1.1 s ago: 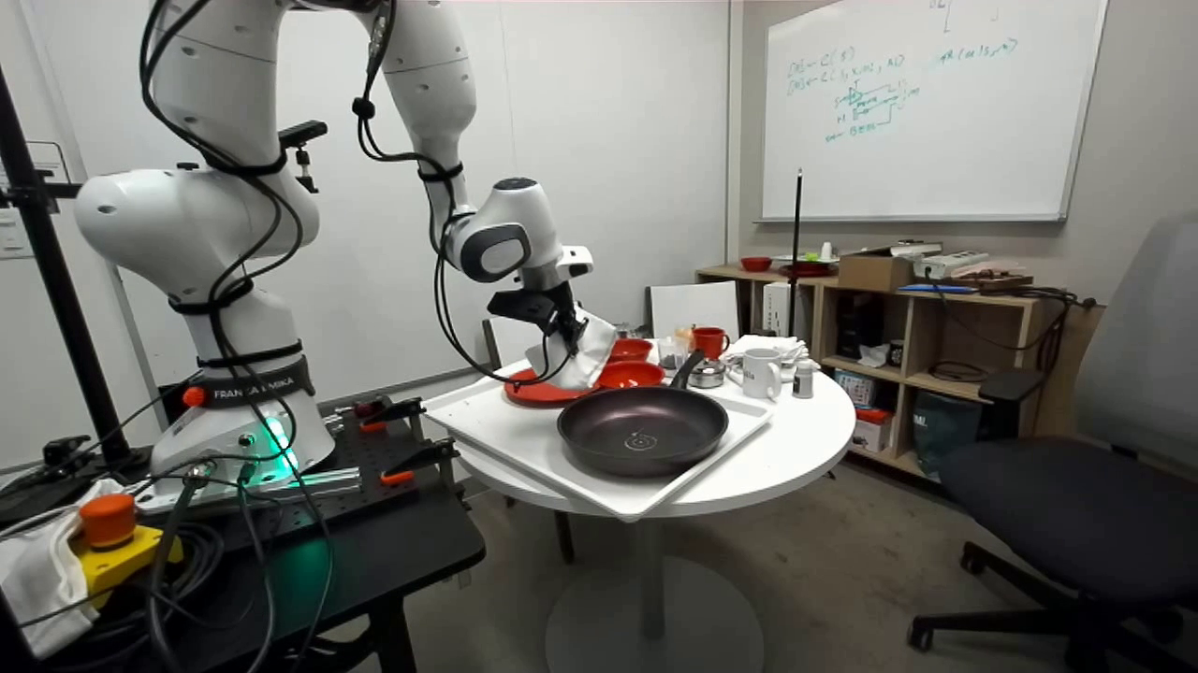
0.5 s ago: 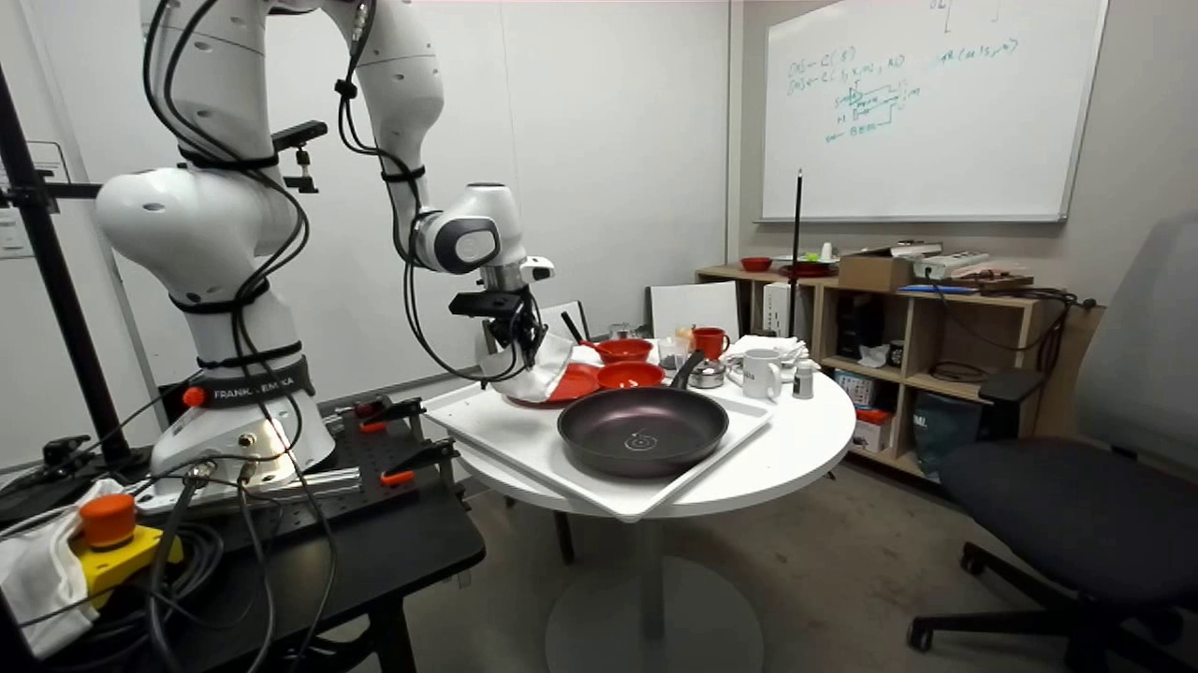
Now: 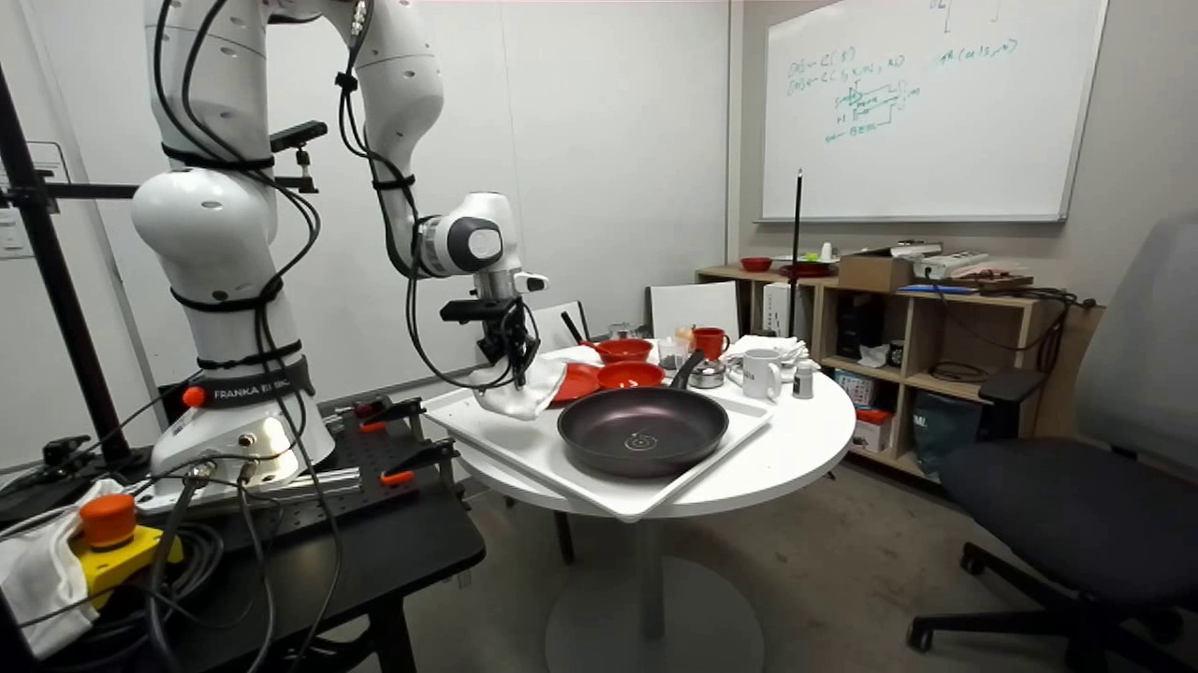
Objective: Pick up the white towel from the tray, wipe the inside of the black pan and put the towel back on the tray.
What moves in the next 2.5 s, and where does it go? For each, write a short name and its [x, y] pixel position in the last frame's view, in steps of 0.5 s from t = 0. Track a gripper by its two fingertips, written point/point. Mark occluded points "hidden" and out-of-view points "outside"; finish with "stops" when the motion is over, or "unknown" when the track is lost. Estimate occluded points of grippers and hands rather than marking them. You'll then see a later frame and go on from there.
white towel: [522, 387] [520, 418] [520, 428] stops
gripper: [521, 388]/[513, 388] [525, 418]/[518, 417] [532, 436]/[520, 435] [541, 431]/[509, 429] [525, 405]/[489, 403] [539, 365]/[512, 361]

